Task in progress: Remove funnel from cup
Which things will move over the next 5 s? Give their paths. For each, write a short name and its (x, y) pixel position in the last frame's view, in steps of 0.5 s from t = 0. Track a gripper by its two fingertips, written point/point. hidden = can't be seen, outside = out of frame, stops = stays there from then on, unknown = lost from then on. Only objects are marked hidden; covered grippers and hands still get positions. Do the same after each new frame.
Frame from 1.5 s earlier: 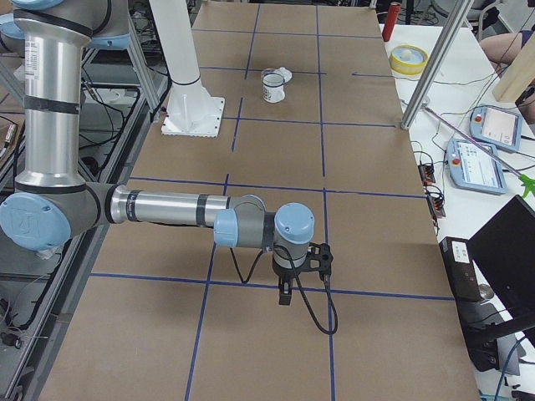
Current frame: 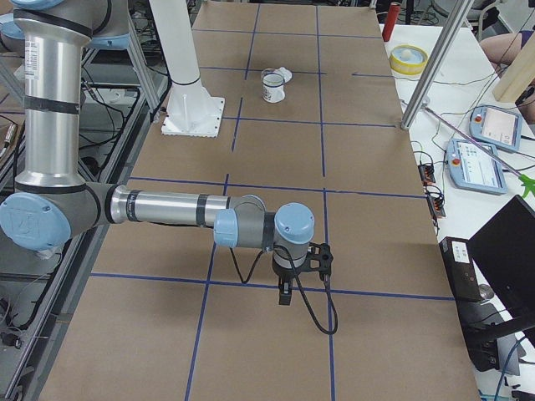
right gripper: outside outside outside outside outside outside outside (288, 61)/(297, 70) (282, 69)/(289, 76) (276, 77)/(280, 82) (275, 78)/(278, 81)

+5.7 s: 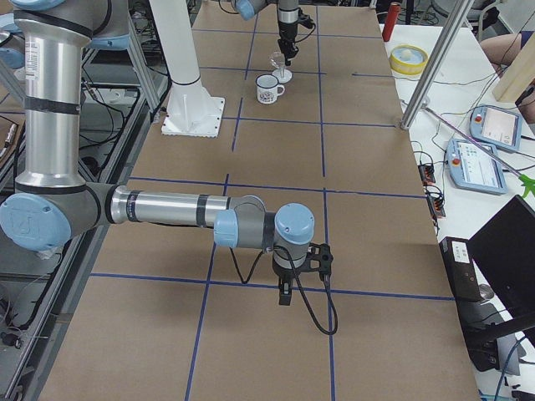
clear glass funnel: (278, 62) (303, 48) (325, 53) (347, 61) (353, 68) (354, 74) (356, 81) stops
right gripper: (286, 63)/(288, 65) (311, 48)/(313, 50) (333, 50)/(335, 52) (354, 56)/(357, 57) (359, 61)/(361, 62) (359, 67)/(362, 67) (359, 73)/(362, 72) (353, 71)/(360, 68) (345, 68)/(357, 64) (333, 63)/(343, 64) (313, 60)/(323, 65)

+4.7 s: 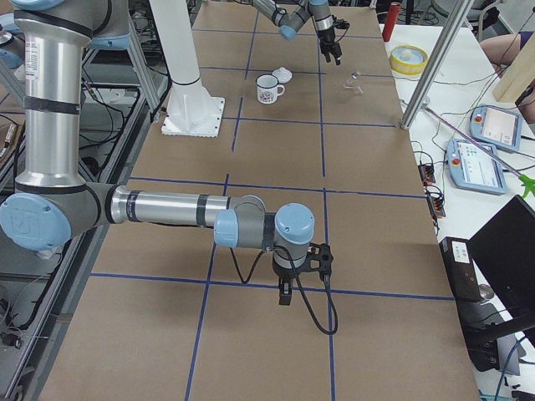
white lid with knob: (282, 75) (282, 75) (282, 75) (282, 75) (282, 75) (282, 75) (285, 72) (290, 67) (289, 66) (279, 71) (269, 75)
right gripper: (329, 62)/(339, 64) (306, 60)/(315, 65) (283, 58)/(292, 66) (277, 60)/(284, 68) (279, 64)/(285, 70) (282, 69)/(285, 73) (286, 66)/(289, 69) (290, 61)/(293, 64) (288, 60)/(292, 63) (278, 64)/(282, 68) (268, 69)/(272, 72)

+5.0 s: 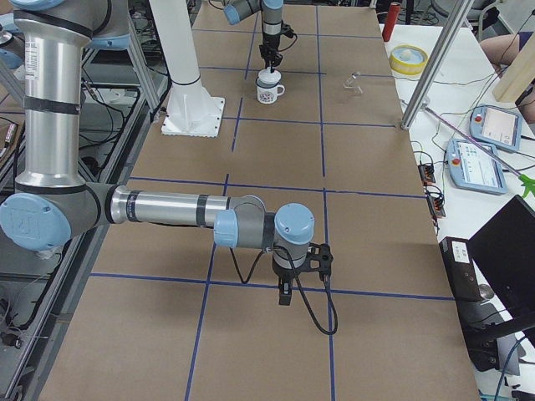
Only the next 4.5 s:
right gripper: (268, 68)/(273, 72) (268, 69)/(272, 73) (268, 70)/(272, 73) (266, 68)/(274, 74) (269, 60)/(281, 69) (295, 37)/(301, 45) (317, 18)/(318, 25) outside outside outside

